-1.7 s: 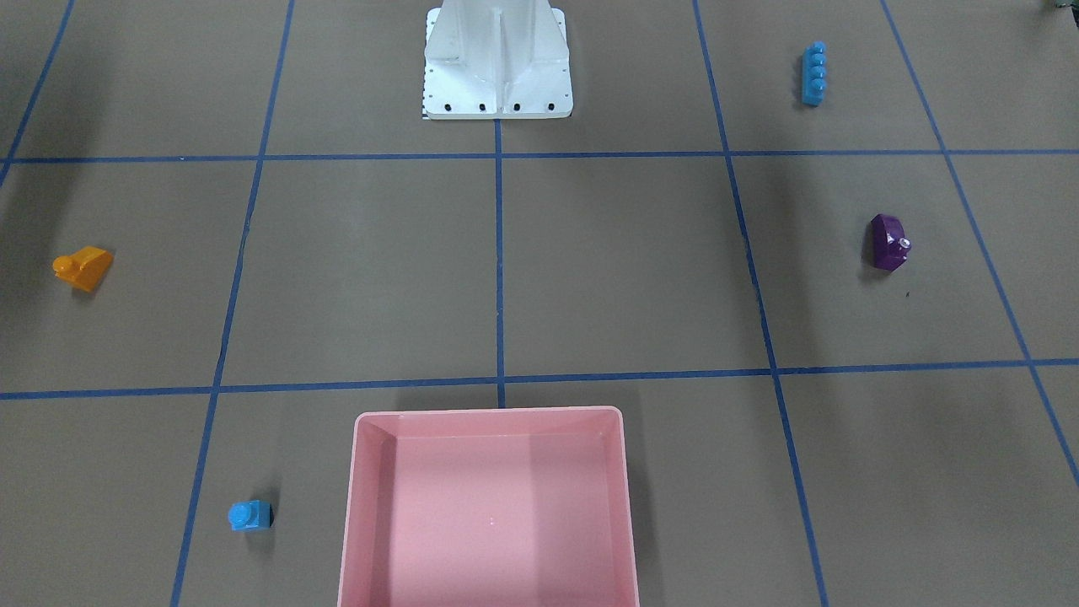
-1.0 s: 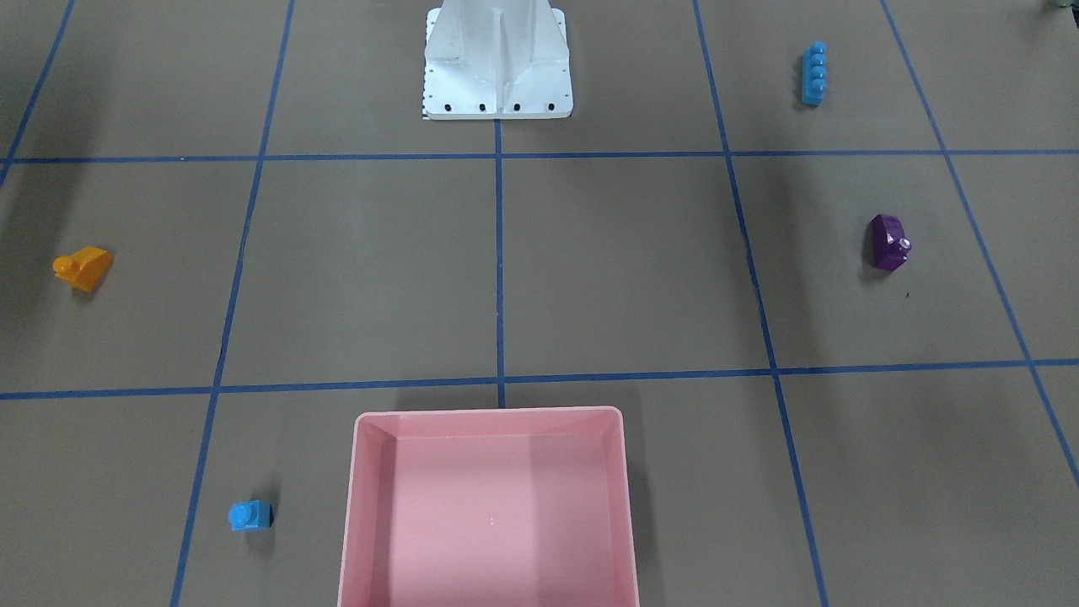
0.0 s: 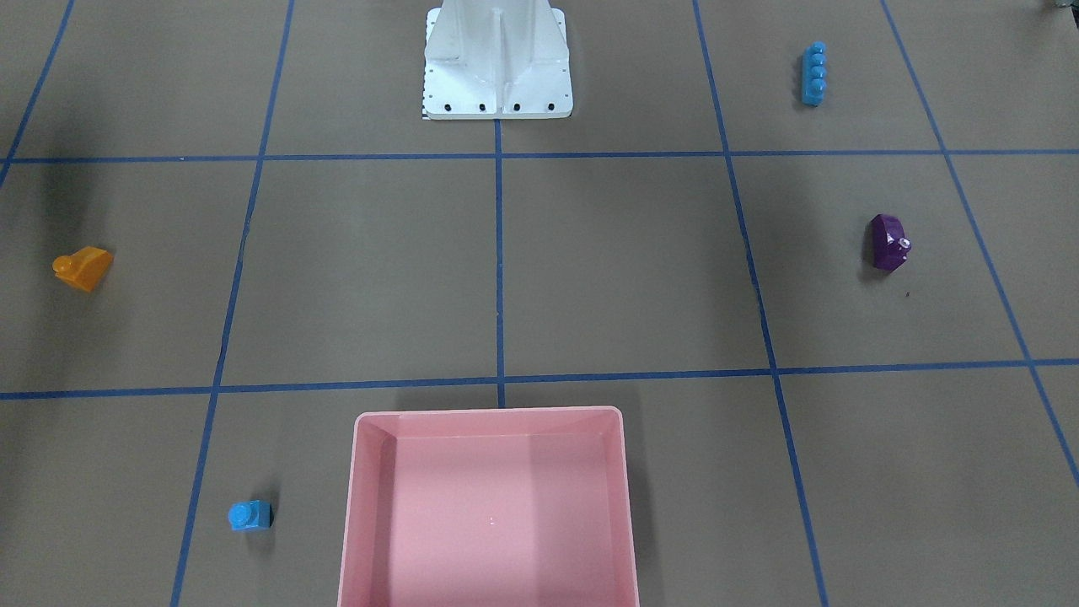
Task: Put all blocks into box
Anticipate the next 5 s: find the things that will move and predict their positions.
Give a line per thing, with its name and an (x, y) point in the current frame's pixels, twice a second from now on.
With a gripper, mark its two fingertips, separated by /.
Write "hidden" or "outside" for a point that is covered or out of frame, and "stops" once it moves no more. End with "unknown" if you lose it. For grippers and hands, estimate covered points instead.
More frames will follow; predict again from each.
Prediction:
orange block: (83, 268) (83, 268) (83, 268) (85, 268) (89, 268) (117, 343) (206, 420) (356, 486) (438, 513) (462, 507) (487, 500)
robot's left gripper: outside outside outside outside outside outside outside outside outside (1047, 316)/(984, 286) (965, 268)/(907, 248)
robot's right gripper: outside (101, 284)/(38, 285) (107, 271)/(49, 270) (109, 280)/(68, 280) (108, 284)/(87, 284) (117, 336)/(94, 339) (215, 461)/(190, 462) (401, 534)/(373, 530) (468, 510)/(420, 501) (454, 507)/(378, 495) (381, 513)/(296, 502)

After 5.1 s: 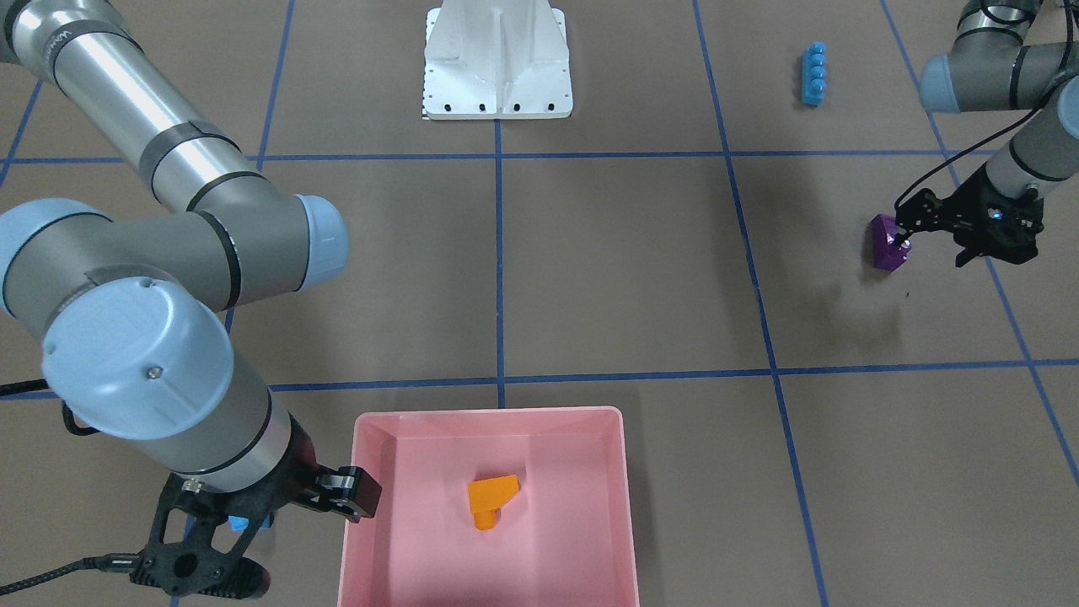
purple block: (890, 241) (892, 245) (889, 251) (816, 300) (743, 349) (647, 417) (579, 466) (566, 475) stops
robot's left gripper: (954, 263)/(897, 243) (925, 255)/(874, 237) (904, 257)/(884, 249) (875, 286)/(854, 278) (786, 345)/(762, 341) (646, 435)/(617, 437) (588, 482)/(560, 486) (583, 488)/(545, 492) (597, 483)/(523, 485) (592, 481)/(518, 482) (585, 476)/(511, 476)
robot's right gripper: (362, 513)/(277, 502) (332, 509)/(247, 500) (332, 507)/(248, 498) (319, 511)/(235, 504) (302, 512)/(219, 506) (287, 517)/(206, 511) (283, 518)/(202, 512) (281, 517)/(201, 511) (265, 519)/(190, 515) (289, 511)/(220, 512) (276, 522)/(237, 523)

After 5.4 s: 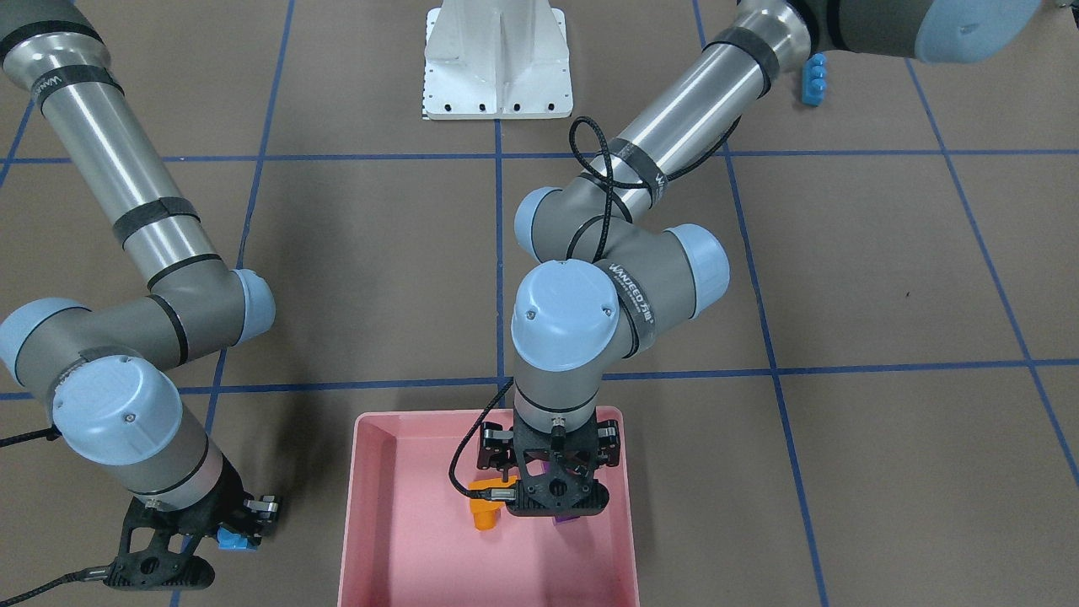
small blue block: (236, 533) (277, 560) (323, 573) (369, 585) (391, 585) (412, 585) (423, 585) stops
robot's left gripper: (582, 473)/(509, 473) (577, 471)/(504, 470) (589, 471)/(516, 460) (657, 484)/(584, 465) (750, 472)/(678, 453) (850, 380)/(788, 361) (911, 250)/(855, 231) (928, 149)/(878, 130) (908, 112)/(860, 95) (860, 96)/(814, 82) (837, 93)/(802, 83)
robot's right gripper: (267, 542)/(240, 543) (307, 570)/(280, 566) outside/(346, 595) (402, 595)/(371, 582) (406, 594)/(326, 569) (307, 585)/(218, 568) (107, 453)/(13, 452) (2, 287)/outside outside outside outside

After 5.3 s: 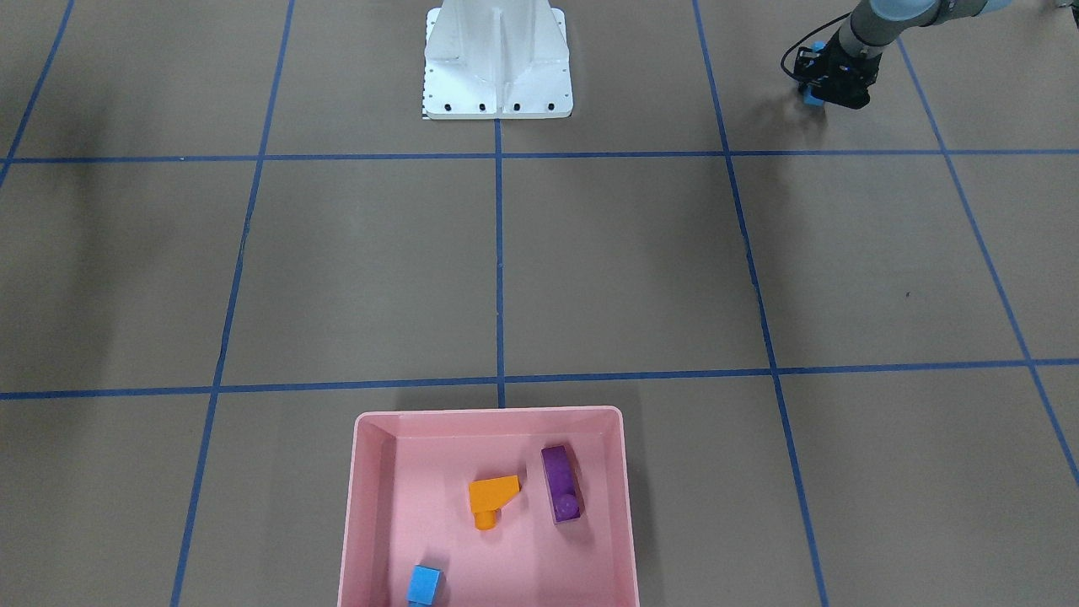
long blue block: (813, 74) (801, 85) (790, 96) (751, 147) (681, 258) (609, 378) (563, 460) (538, 507) (526, 529) stops
robot's left gripper: (827, 97)/(800, 89) (816, 94)/(799, 89) (800, 108)/(782, 102) (764, 171)/(744, 164) (703, 266)/(679, 261) (617, 411)/(589, 412) (588, 483)/(558, 491) (583, 513)/(535, 527) (581, 497)/(502, 511) (639, 473)/(565, 466) (751, 457)/(680, 437)
robot's right gripper: outside outside outside (11, 270)/outside (26, 307)/outside (33, 324)/outside (34, 324)/outside (32, 320)/outside (11, 263)/outside outside outside

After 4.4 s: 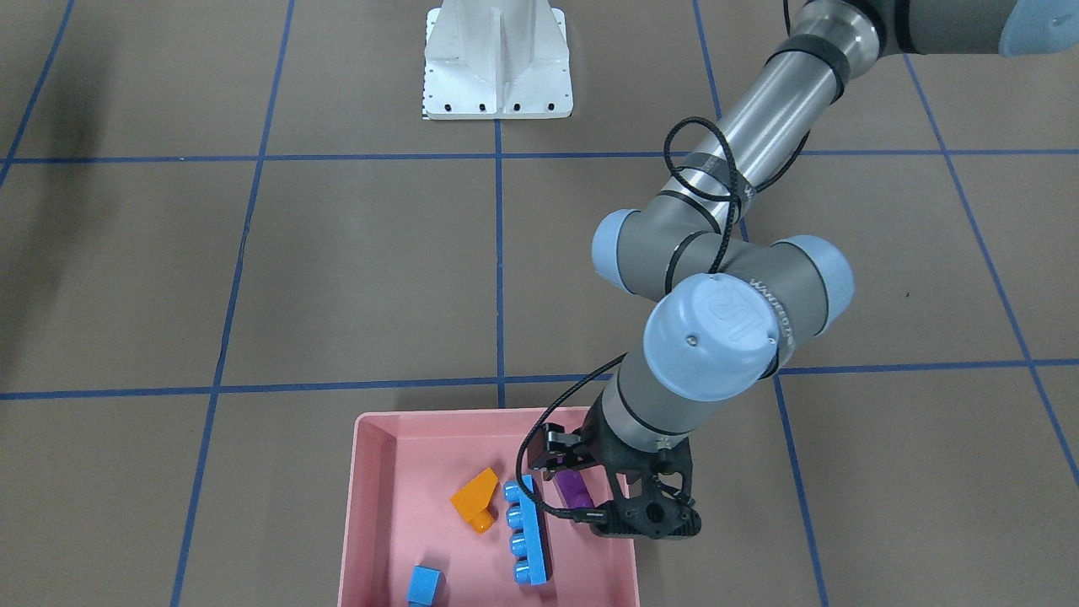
green block: hidden hidden hidden hidden hidden hidden hidden (5, 418) (110, 456) (297, 518) (422, 533)
robot's left gripper: (622, 477)/(547, 473) (741, 459)/(669, 440) (770, 450)/(698, 428) (770, 442)/(700, 420) (767, 440)/(697, 418) (766, 439)/(696, 417) (764, 437)/(694, 415) (762, 436)/(691, 415) (758, 437)/(686, 416) (748, 439)/(676, 419) (740, 443)/(668, 423)
robot's right gripper: outside outside outside outside outside outside outside outside (117, 488)/(87, 483) (308, 557)/(277, 550) (420, 551)/(377, 539)

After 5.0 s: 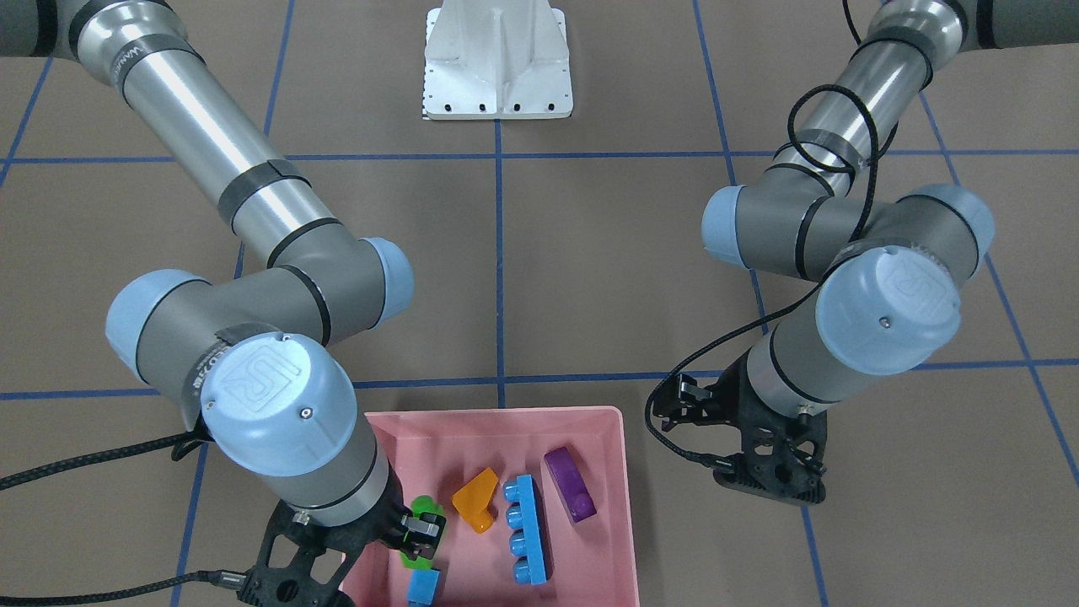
green block: (421, 533) (435, 534) (447, 535) stops
robot's left gripper: (740, 443)/(668, 423) (741, 445)/(669, 425) (826, 468)/(747, 444) outside/(990, 431) outside/(1070, 320) outside outside outside outside stops
robot's right gripper: (415, 551)/(378, 541) (428, 558)/(350, 539) (298, 590)/(211, 582) (77, 504)/outside outside outside outside outside outside outside outside

